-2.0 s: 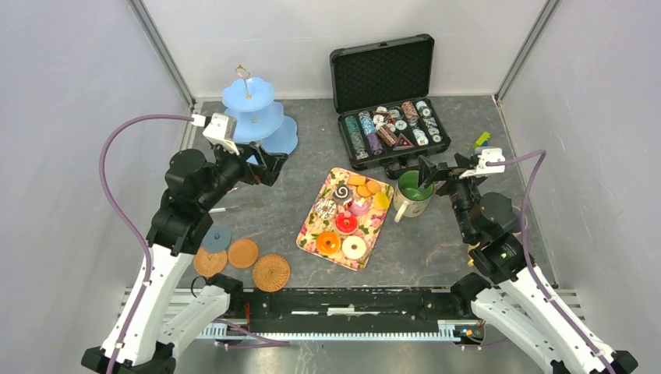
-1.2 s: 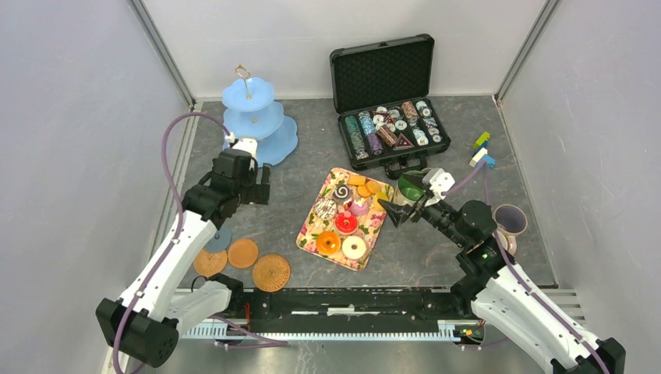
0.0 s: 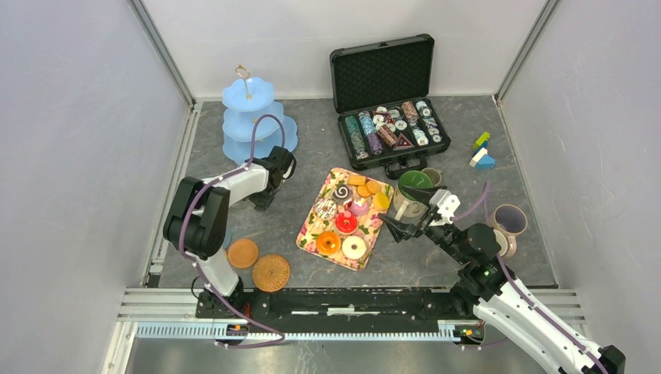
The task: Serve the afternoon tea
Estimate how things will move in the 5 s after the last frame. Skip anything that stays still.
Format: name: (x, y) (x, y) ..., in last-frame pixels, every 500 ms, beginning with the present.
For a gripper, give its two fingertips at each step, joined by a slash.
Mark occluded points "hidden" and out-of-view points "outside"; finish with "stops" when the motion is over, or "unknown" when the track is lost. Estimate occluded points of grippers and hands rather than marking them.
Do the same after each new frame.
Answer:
metal serving tongs: hidden (246, 205) hidden hidden hidden (296, 194) (296, 194) (296, 194) (296, 194) (296, 193) (295, 188)
robot's left gripper: (246, 200)/(255, 207) (258, 199)/(259, 200) (273, 180)/(273, 180) (316, 169)/(316, 169) (323, 167)/(329, 173) (292, 172)/(315, 188) (284, 188)/(306, 198) (291, 186)/(311, 198) (292, 186)/(311, 198) (291, 186)/(310, 199) (287, 185)/(302, 195)

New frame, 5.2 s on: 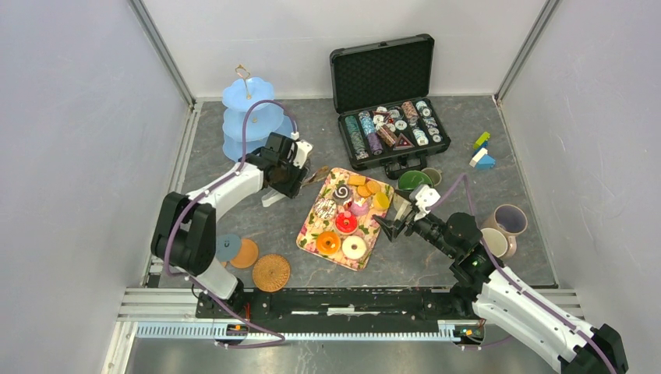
metal serving tongs: (294, 186) (289, 187) (293, 196) (308, 209) (318, 211) (320, 209) stops
robot's left gripper: (283, 184)/(297, 193) (276, 184)/(292, 190) (279, 200)/(295, 206) (292, 208)/(308, 218) (297, 211)/(311, 223) stops

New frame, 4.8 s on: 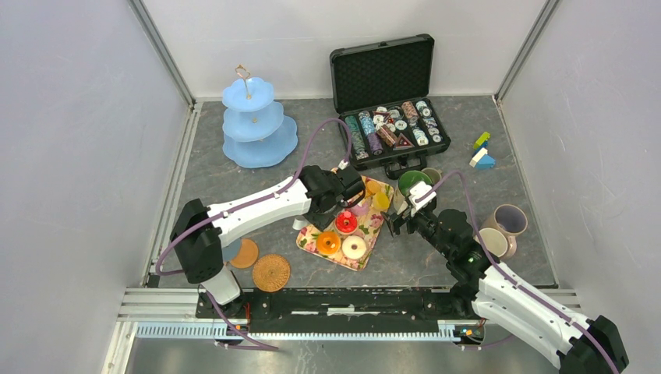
metal serving tongs: (325, 209) (322, 207) hidden (316, 134) (308, 131) (306, 131) (300, 132) (297, 132) (298, 133) (312, 147) (313, 191)
white donut with chocolate stripes: hidden hidden hidden (301, 128) (294, 125) (291, 124) (282, 129) (279, 131) (275, 132) stops
robot's left gripper: (303, 212)/(316, 224) (298, 205)/(311, 216) (292, 162)/(304, 173) (291, 138)/(299, 149) (285, 135)/(294, 146) (283, 133)/(291, 144) (275, 136)/(284, 147) (272, 136)/(281, 147) (274, 135)/(283, 147) (304, 138)/(314, 149) (294, 195)/(309, 203)

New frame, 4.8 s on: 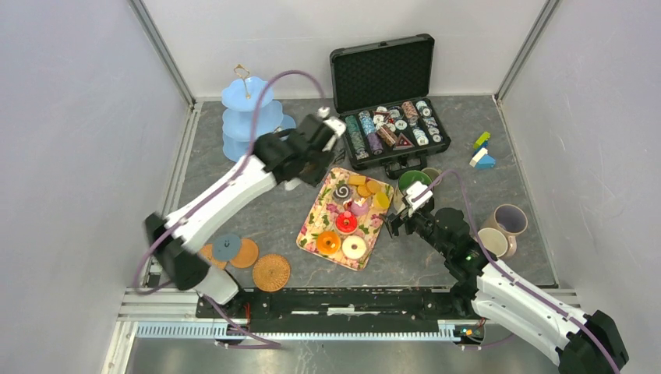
metal serving tongs: (313, 170) (314, 230) (329, 227) (337, 225) (344, 227) (346, 228) (345, 228) (332, 217) (317, 189) (302, 157) (296, 152)
red donut: (346, 222) (346, 222) (346, 222) hidden hidden hidden hidden hidden hidden (280, 146) (275, 146)
robot's left gripper: (302, 168)/(317, 178) (300, 232)/(316, 239) (315, 228)/(331, 238) (317, 227)/(334, 239) (321, 229)/(338, 241) (322, 230)/(338, 242) (321, 230)/(335, 241) (308, 215)/(322, 226) (272, 168)/(284, 179) (271, 161)/(281, 171) (262, 158)/(272, 168)

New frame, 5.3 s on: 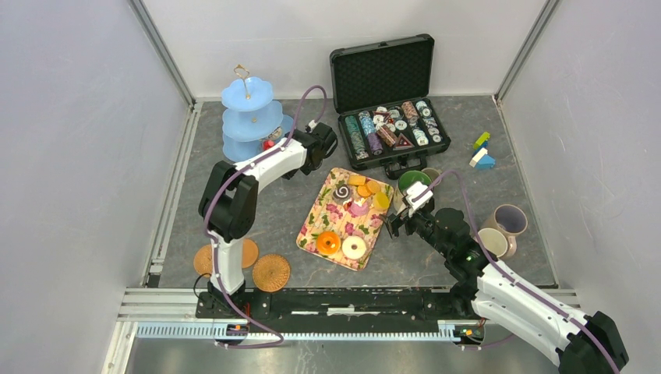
metal serving tongs: (292, 151) (292, 150) (298, 168) (306, 194) (314, 217) (321, 241) (327, 244) (329, 245) (328, 241) (313, 217) (255, 179)
robot's left gripper: (262, 159)/(272, 169) (261, 158)/(272, 170) (279, 164)/(295, 172) (301, 220)/(314, 233) (294, 235)/(306, 252) (298, 237)/(310, 257) (300, 239)/(312, 259) (301, 241)/(312, 258) (300, 237)/(309, 253) (284, 203)/(297, 217) (240, 186)/(257, 189)

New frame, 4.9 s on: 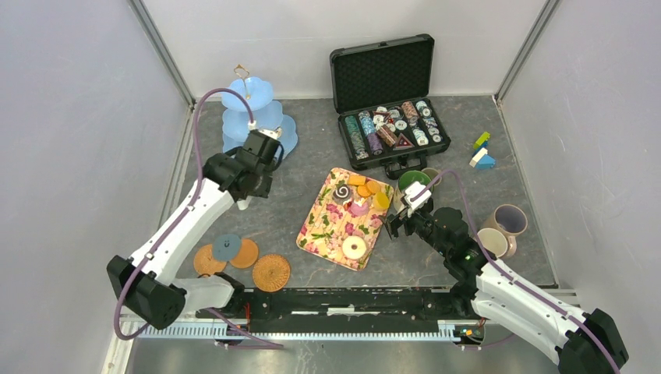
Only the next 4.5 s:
metal serving tongs: (258, 179) (232, 180) (226, 169) (221, 157) (220, 150) (227, 149) (236, 149) (238, 146) (239, 147) (221, 152)
orange donut: hidden (236, 160) (229, 151) (223, 141) (221, 134) (229, 133) (238, 135) hidden hidden hidden
robot's left gripper: (242, 184)/(260, 188) (222, 189)/(238, 186) (216, 172)/(225, 162) (221, 165)/(229, 155) (217, 160)/(225, 150) (228, 159)/(236, 149) (238, 153)/(245, 142) (239, 152)/(247, 141) (240, 154)/(248, 142) (223, 160)/(232, 148)

